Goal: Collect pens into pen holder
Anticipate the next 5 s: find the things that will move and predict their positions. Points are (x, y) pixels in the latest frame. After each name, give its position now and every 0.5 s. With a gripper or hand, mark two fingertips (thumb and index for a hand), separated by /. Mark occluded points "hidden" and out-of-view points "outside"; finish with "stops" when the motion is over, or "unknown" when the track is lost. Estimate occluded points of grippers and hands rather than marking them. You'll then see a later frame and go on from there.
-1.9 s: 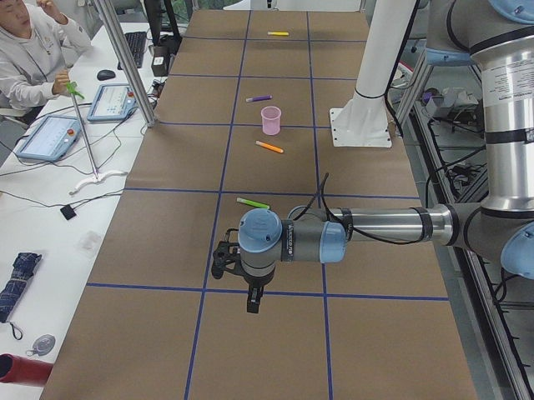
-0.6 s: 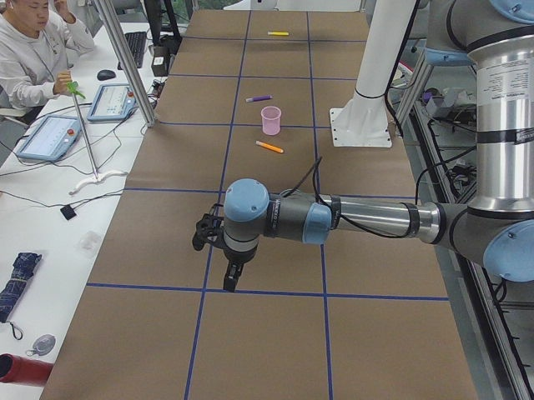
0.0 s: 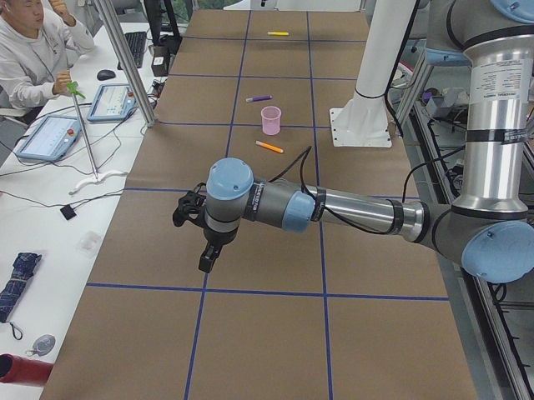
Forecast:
yellow pen: (278, 33) (278, 33) (278, 33) (278, 33) (278, 33) (278, 33) (278, 33) (263, 36) (247, 38) (252, 57) (258, 75)
hand on the left: (68, 72)/(70, 81) (47, 51)/(45, 54) (27, 29)/(20, 27) (25, 26)/(17, 25) (27, 28)/(20, 29) (30, 29)/(23, 33) stops
hand on the right: (53, 2)/(50, 1) (45, 15)/(40, 15) (37, 27)/(30, 29) (38, 31)/(31, 32) (43, 32)/(35, 32) stops
robot's left gripper: (208, 268)/(222, 240) (207, 266)/(222, 239) (206, 265)/(221, 238) (206, 265)/(221, 237) (206, 265)/(221, 237) (206, 265)/(221, 237) (206, 264)/(221, 237) (204, 259)/(220, 233) (197, 249)/(216, 225) (203, 235)/(224, 213) (204, 222)/(225, 203)
robot's right gripper: (264, 8)/(261, 1) (269, 22)/(268, 14) (273, 32)/(274, 25) (274, 35)/(274, 31) (275, 35)/(275, 31) (275, 35)/(275, 32) (274, 35)/(274, 33) (258, 33)/(258, 32) (244, 40)/(243, 39) (243, 50)/(241, 49) (254, 75)/(252, 74)

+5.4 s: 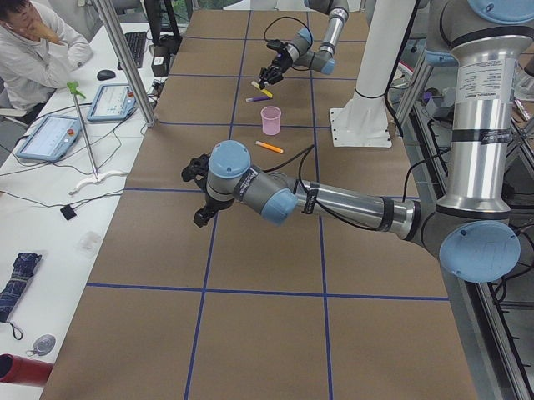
yellow pen: (262, 89) (265, 101) (268, 113) (270, 118) stops
robot's left gripper: (205, 222)/(226, 203) (205, 223)/(226, 204) (205, 223)/(227, 204) (207, 222)/(228, 203) (217, 214)/(235, 195) (231, 209)/(244, 188) (241, 206)/(252, 189) (241, 206)/(251, 191) (241, 207)/(248, 196) stops
robot's right gripper: (260, 91)/(258, 90) (263, 100)/(261, 98) (264, 102)/(260, 100) (267, 102)/(256, 94) (256, 90)/(249, 83) (239, 66)/(237, 60) (240, 46)/(238, 40) (242, 39)/(239, 32) stops

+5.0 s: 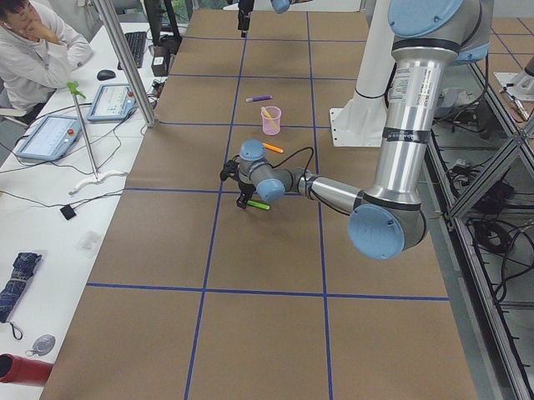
green pen: (253, 203) (253, 203) (253, 201) (249, 174) (245, 147) hidden hidden (270, 118) stops
hand on the left: (30, 28)/(23, 33) (30, 28)/(23, 32) (30, 28)/(23, 31) (29, 28)/(22, 27) (27, 27)/(22, 23) (28, 24)/(25, 18) (32, 24)/(30, 17) (37, 29)/(37, 25) (42, 44)/(45, 45) (31, 40)/(34, 40) (2, 15)/(2, 7)
hand on the right: (47, 33)/(39, 33) (47, 33)/(39, 33) (47, 33)/(39, 33) (47, 33)/(39, 33) (47, 33)/(39, 33) (46, 32)/(39, 30) (46, 29)/(40, 26) (49, 38)/(44, 36) (54, 65)/(54, 68) (56, 72)/(60, 77) (55, 55)/(63, 61)
robot's left gripper: (243, 208)/(249, 198) (245, 207)/(250, 198) (246, 206)/(250, 200) (245, 195)/(247, 192) (236, 154)/(239, 151) (245, 107)/(249, 105) (262, 97)/(265, 95) (261, 98)/(264, 96) (254, 102)/(269, 92) (249, 105)/(264, 94) (253, 114)/(266, 102)
robot's right gripper: (243, 38)/(240, 31) (244, 38)/(240, 31) (244, 38)/(240, 31) (244, 38)/(240, 31) (243, 38)/(240, 31) (243, 38)/(240, 31) (243, 38)/(239, 31) (243, 38)/(239, 31) (242, 38)/(239, 31) (242, 39)/(240, 32) (244, 49)/(243, 42)

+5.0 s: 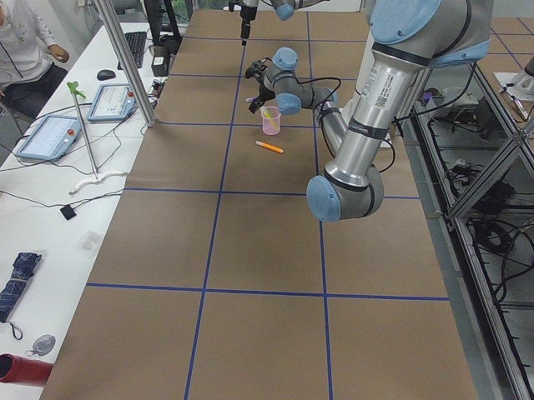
purple pen: (259, 98) (259, 98) (259, 98) (259, 98) (259, 98) (259, 98) (258, 97) (254, 91) (249, 84) (247, 81) hidden
reacher tool with green handle: (87, 140) (87, 140) (87, 140) (87, 140) (87, 140) (87, 140) (81, 142) (55, 149) (29, 157) (16, 181) (19, 225)
hand on the left: (2, 15)/(2, 7) outside outside outside outside outside (59, 70)/(58, 83) (41, 76)/(45, 88) (22, 83)/(33, 93) (13, 99)/(28, 107) (16, 127)/(31, 134)
hand on the right: (55, 55)/(63, 61) (56, 56)/(62, 61) (58, 57)/(62, 62) (60, 57)/(64, 61) (63, 57)/(67, 61) (65, 47)/(68, 52) (66, 36)/(70, 41) (68, 41)/(72, 47) (71, 46)/(75, 52) (70, 50)/(74, 55) (65, 51)/(70, 56)
robot's left gripper: (253, 113)/(266, 101) (254, 122)/(267, 110) (256, 119)/(268, 106) (256, 118)/(269, 105) (257, 118)/(269, 106) (257, 118)/(270, 106) (257, 118)/(270, 106) (257, 119)/(269, 106) (257, 121)/(269, 109) (255, 126)/(268, 114) (251, 130)/(265, 119)
robot's right gripper: (244, 47)/(243, 40) (250, 68)/(249, 60) (258, 87)/(255, 78) (256, 99)/(252, 89) (256, 103)/(253, 96) (255, 103)/(253, 98) (254, 102)/(253, 100) (255, 101)/(254, 99) (246, 89)/(245, 87) (243, 81)/(243, 80) (254, 82)/(254, 81)

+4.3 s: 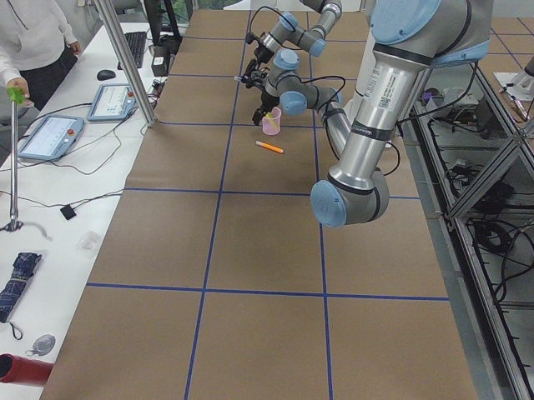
reacher tool with green handle: (14, 161) (18, 205) (21, 250) (24, 245) (26, 196) (28, 147) hidden hidden hidden (86, 115) (87, 117)
red bottle: (24, 370) (24, 373) (24, 377) (28, 343) (38, 276) (48, 209) (59, 128) (68, 50) (66, 39) (64, 27) (63, 21)
hand on the left: (12, 87)/(27, 95) (14, 114)/(29, 122) (17, 142)/(32, 149) (16, 139)/(31, 146) (11, 109)/(25, 117) (5, 80)/(20, 88) (25, 56)/(38, 58) (50, 39)/(61, 32) (48, 50)/(58, 46) (46, 61)/(55, 59) (49, 51)/(58, 52)
hand on the right: (72, 49)/(76, 55) (67, 51)/(72, 56) (63, 52)/(67, 56) (62, 50)/(66, 55) (65, 46)/(68, 51) (68, 41)/(70, 47) (68, 34)/(72, 42) (67, 26)/(72, 36) (63, 17)/(68, 26) (60, 8)/(65, 16) (59, 10)/(64, 16)
robot's left gripper: (256, 124)/(268, 112) (253, 128)/(266, 118) (250, 130)/(264, 120) (250, 130)/(264, 120) (250, 130)/(264, 120) (250, 133)/(264, 122) (250, 141)/(261, 129) (249, 148)/(259, 136) (260, 147)/(266, 139) stops
robot's right gripper: (242, 83)/(242, 82) (248, 80)/(248, 80) (257, 87)/(258, 86) (258, 96)/(258, 95) (258, 98)/(258, 94) (255, 96)/(255, 89) (241, 85)/(242, 76) (235, 63)/(235, 55) (235, 55)/(234, 47) stops

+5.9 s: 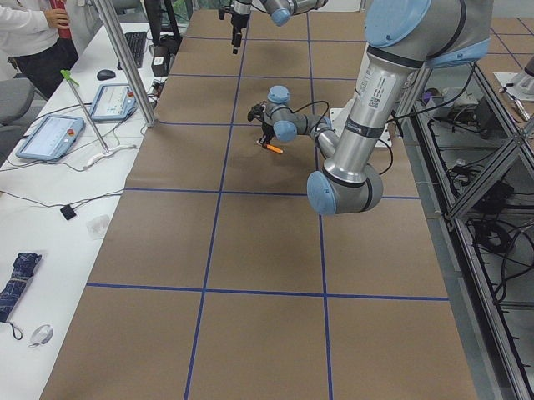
orange pen: (270, 147) (266, 135) (263, 113) (262, 99) (266, 115) hidden hidden (275, 118) stops
red bottle: (61, 16) (59, 17) (57, 20) (55, 22) hidden hidden hidden hidden hidden hidden (35, 13)
hand on the left: (62, 12)/(69, 17) (59, 13)/(67, 18) (56, 13)/(64, 19) (54, 13)/(63, 19) outside outside outside outside outside outside (38, 3)/(45, 8)
hand on the right: (61, 24)/(67, 27) (59, 26)/(65, 29) (55, 27)/(63, 30) (52, 28)/(61, 31) outside outside outside outside outside outside (35, 10)/(40, 17)
robot's left gripper: (264, 148)/(267, 144) (261, 139)/(263, 137) (257, 103)/(259, 100) (258, 93)/(261, 90) (257, 93)/(260, 91) (257, 95)/(261, 93) (256, 98)/(267, 90) (249, 105)/(265, 93) (232, 116)/(246, 102) (220, 156)/(238, 141) (211, 215)/(233, 197)
robot's right gripper: (235, 55)/(234, 46) (235, 55)/(234, 46) (235, 54)/(234, 46) (235, 54)/(233, 46) (234, 54)/(233, 45) (234, 54)/(233, 45) (234, 54)/(233, 45) (233, 47)/(232, 39) (238, 34)/(235, 26) (254, 16)/(249, 8) (276, 10)/(273, 2)

